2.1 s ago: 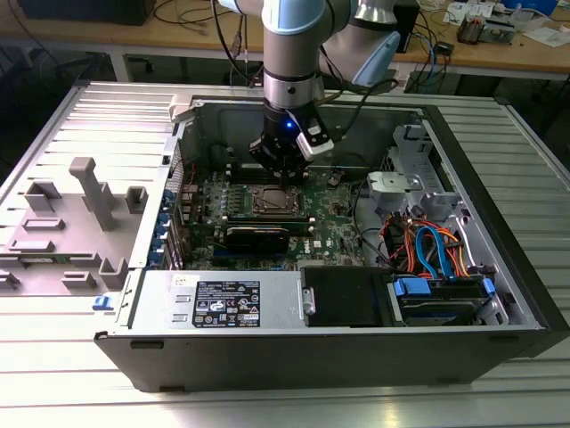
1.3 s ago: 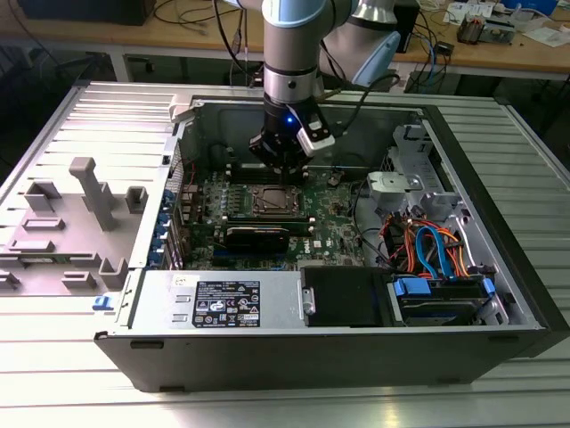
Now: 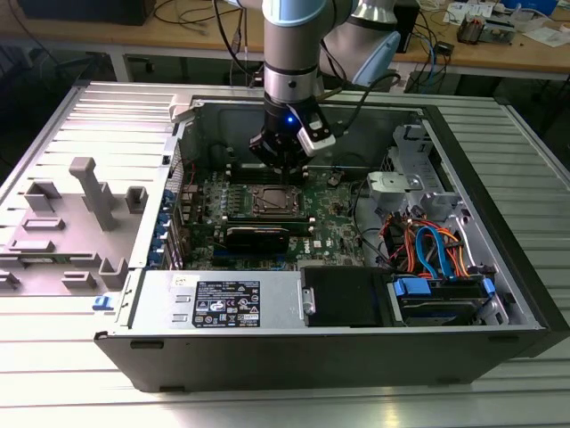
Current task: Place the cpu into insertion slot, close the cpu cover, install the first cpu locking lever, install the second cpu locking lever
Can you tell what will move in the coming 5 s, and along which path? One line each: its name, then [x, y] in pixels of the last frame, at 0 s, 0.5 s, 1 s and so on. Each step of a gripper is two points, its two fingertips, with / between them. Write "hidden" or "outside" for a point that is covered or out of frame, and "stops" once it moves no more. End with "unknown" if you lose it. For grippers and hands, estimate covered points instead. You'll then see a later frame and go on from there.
gripper: [284, 181]/[284, 181] [284, 182]/[284, 182] [284, 182]/[284, 182] [285, 185]/[284, 185] [285, 187]/[285, 187] [285, 185]/[285, 185] [286, 186]/[285, 186] [286, 192]/[286, 192] [286, 195]/[286, 195] stops

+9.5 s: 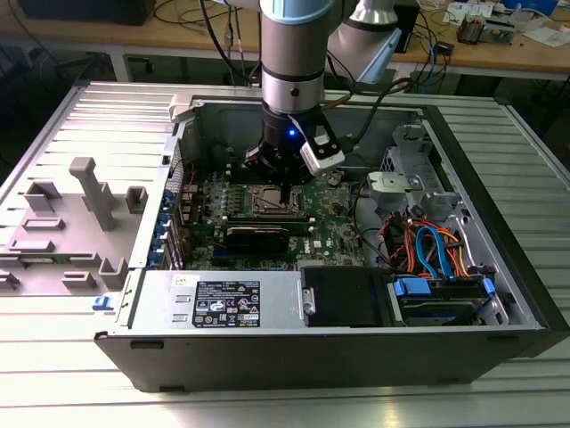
gripper: [284, 199]/[284, 199] [283, 203]/[283, 203] [277, 204]/[276, 204] [270, 204]/[269, 204] [266, 205]/[265, 204] [264, 205]/[263, 205] [263, 204]/[263, 204] [262, 206]/[262, 206] [262, 207]/[261, 207] [257, 209]/[257, 208] [258, 210]/[258, 210]

